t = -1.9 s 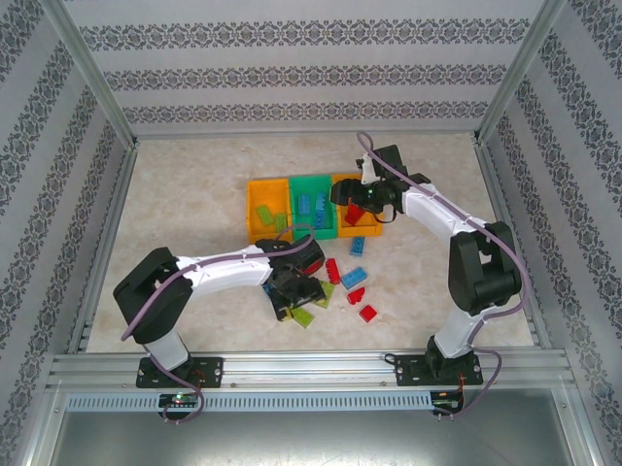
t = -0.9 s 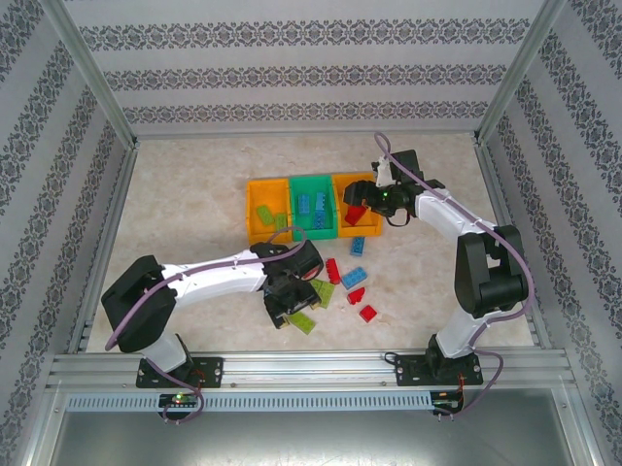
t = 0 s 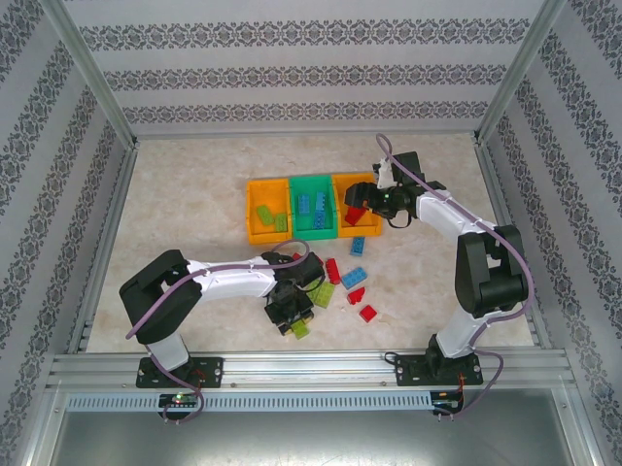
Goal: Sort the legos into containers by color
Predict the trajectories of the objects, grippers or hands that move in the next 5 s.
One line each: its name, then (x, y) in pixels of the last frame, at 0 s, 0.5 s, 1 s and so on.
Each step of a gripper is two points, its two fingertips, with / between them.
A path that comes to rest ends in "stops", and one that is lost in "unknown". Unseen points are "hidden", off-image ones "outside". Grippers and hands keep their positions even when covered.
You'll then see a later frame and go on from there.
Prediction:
long lime green lego brick: (298, 326) (305, 302) (262, 217) (264, 202) (275, 205) stops
robot's left gripper: (291, 330)/(304, 323) (299, 302)/(310, 298) (258, 218)/(268, 215) (258, 201)/(268, 199) (253, 196)/(282, 189) (246, 200)/(278, 192) (241, 200)/(274, 192) (242, 203)/(274, 195) (237, 206)/(270, 199) (236, 217)/(268, 211) (241, 243)/(273, 239)
robot's right gripper: (347, 200)/(367, 207) (351, 201)/(372, 206) (341, 237)/(364, 235) (344, 268)/(370, 264) (346, 261)/(373, 259) (346, 244)/(360, 245) (355, 249)/(364, 250) (349, 247)/(368, 249) (353, 253)/(363, 254) (335, 220)/(346, 220) (310, 206)/(321, 207)

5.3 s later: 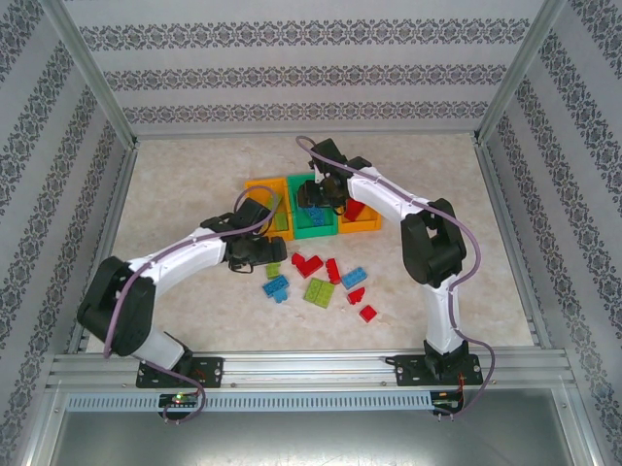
small lime green lego brick: (273, 259) (273, 259) (273, 260) (272, 245) (268, 214) (268, 208) (269, 210) (269, 211) (269, 211) hidden hidden
long red lego brick: (332, 271) (332, 271) (332, 271) (332, 271) (332, 271) (332, 271) hidden hidden hidden (356, 185) (351, 190)
robot's left gripper: (250, 260)/(279, 255) (260, 262)/(282, 256) (268, 261)/(281, 258) (267, 253)/(277, 251) (263, 207)/(275, 205) (251, 208)/(272, 204) (236, 218)/(263, 213) (227, 239)/(254, 233) (235, 257)/(264, 253) (247, 269)/(277, 266) (249, 272)/(278, 269)
robot's right gripper: (305, 203)/(321, 203) (316, 203)/(337, 204) (341, 211)/(363, 214) (357, 214)/(380, 219) (353, 251)/(376, 252) (332, 269)/(354, 265) (324, 275)/(341, 270) (331, 264)/(339, 262) (359, 200)/(366, 201) (351, 180)/(359, 183) (343, 185)/(364, 192)

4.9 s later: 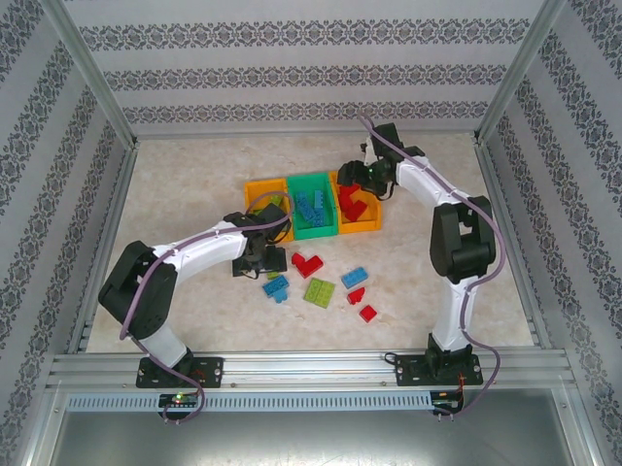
small lime green lego brick: (272, 272) (272, 272) (272, 274) (272, 266) (264, 224) (267, 213) (269, 226) stops
long lime green lego brick: (325, 294) (325, 294) (325, 294) (325, 294) (325, 294) hidden hidden hidden hidden hidden (272, 204)
robot's left gripper: (248, 271)/(277, 268) (253, 275)/(281, 273) (258, 275)/(282, 272) (266, 268)/(277, 267) (264, 221)/(274, 219) (262, 209)/(275, 208) (253, 213)/(279, 210) (246, 219)/(279, 213) (237, 228)/(270, 222) (221, 259)/(255, 253) (227, 280)/(260, 272)
robot's right gripper: (342, 182)/(362, 189) (351, 195)/(373, 201) (357, 216)/(380, 222) (360, 222)/(384, 227) (334, 270)/(357, 260) (318, 310)/(337, 286) (319, 311)/(335, 284) (323, 310)/(333, 288) (313, 286)/(323, 267) (269, 210)/(284, 204) (268, 198)/(286, 200)

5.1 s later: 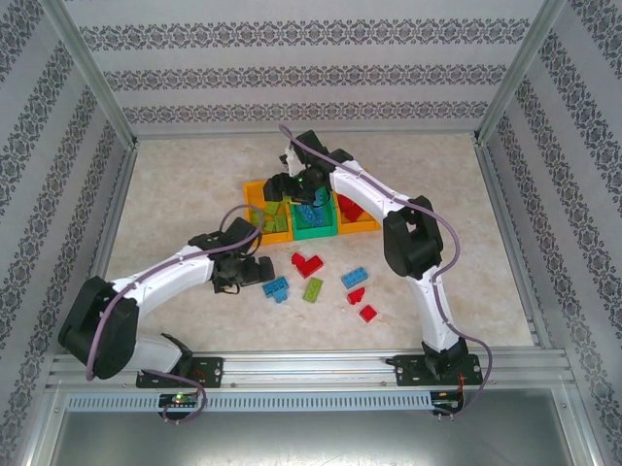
long blue lego brick: (275, 285) (275, 285) (275, 285) (275, 285) hidden hidden hidden (311, 209) stops
long blue lego brick: (354, 278) (354, 278) (354, 278) (354, 278) (354, 278) (354, 278) (354, 278) (354, 278) hidden hidden (312, 194)
robot's left gripper: (233, 284)/(266, 276) (254, 293)/(286, 280) (265, 292)/(295, 280) (267, 293)/(288, 285) (273, 256)/(294, 250) (293, 197)/(313, 192) (296, 197)/(326, 188) (289, 198)/(320, 188) (279, 210)/(311, 201) (256, 231)/(289, 223) (252, 268)/(285, 263)
robot's right gripper: (268, 199)/(287, 202) (268, 199)/(290, 202) (281, 197)/(304, 199) (312, 202)/(335, 205) (345, 224)/(371, 225) (345, 269)/(373, 263) (339, 282)/(367, 273) (342, 285)/(368, 274) (345, 280)/(362, 272) (323, 200)/(341, 200) (303, 190)/(319, 195)

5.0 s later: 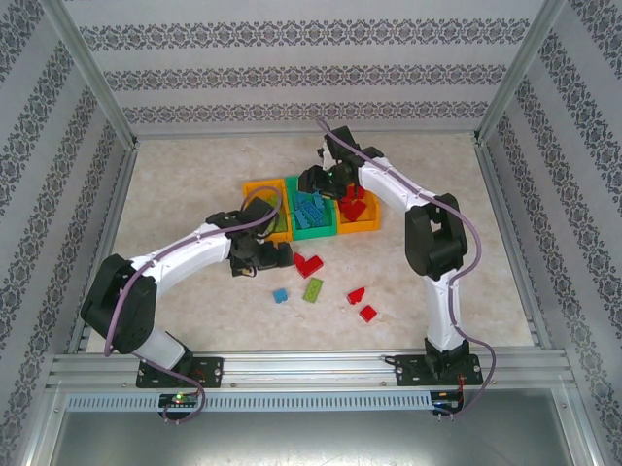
small blue lego brick: (280, 295) (280, 295) (280, 295) (280, 295) (286, 274) (300, 225) (308, 200) (310, 201) (310, 201) hidden hidden
robot's left gripper: (252, 269)/(285, 264) (261, 298)/(294, 287) (265, 304)/(293, 291) (269, 304)/(288, 295) (281, 286)/(291, 281) (297, 212)/(308, 208) (304, 199)/(321, 194) (299, 203)/(325, 194) (294, 209)/(321, 200) stops
robot's right gripper: (303, 190)/(319, 194) (299, 185)/(321, 191) (297, 184)/(320, 190) (306, 188)/(331, 193) (328, 215)/(355, 216) (342, 263)/(368, 257) (337, 286)/(364, 276) (341, 300)/(369, 290) (345, 304)/(375, 298) (355, 320)/(382, 312) (360, 316)/(371, 313)

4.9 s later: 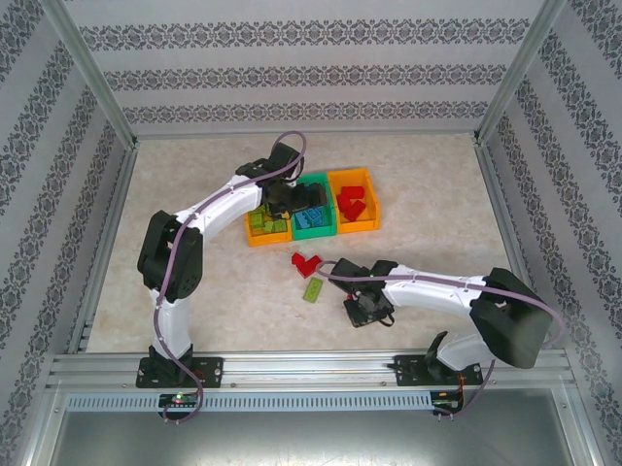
red lego brick with protruding studs: (356, 295) (356, 295) (356, 295) (356, 295) (356, 295) (356, 295) (356, 288) (359, 251) (362, 214) (349, 196) (348, 196)
robot's left gripper: (291, 213)/(320, 204) (289, 215)/(318, 206) (272, 232)/(303, 225) (267, 239)/(299, 235) (260, 242)/(292, 244) (256, 247)/(288, 250) (255, 247)/(287, 251) (254, 247)/(286, 250) (255, 248)/(287, 251) (257, 250)/(290, 253) (274, 254)/(306, 261)
robot's right gripper: (360, 319)/(370, 315) (365, 265)/(376, 264) (355, 199)/(366, 202) (347, 192)/(373, 202) (359, 242)/(383, 263) (345, 279)/(366, 302) (348, 288)/(361, 302) (363, 284)/(370, 290) (364, 212)/(371, 216) (348, 187)/(361, 189) (343, 186)/(369, 190)

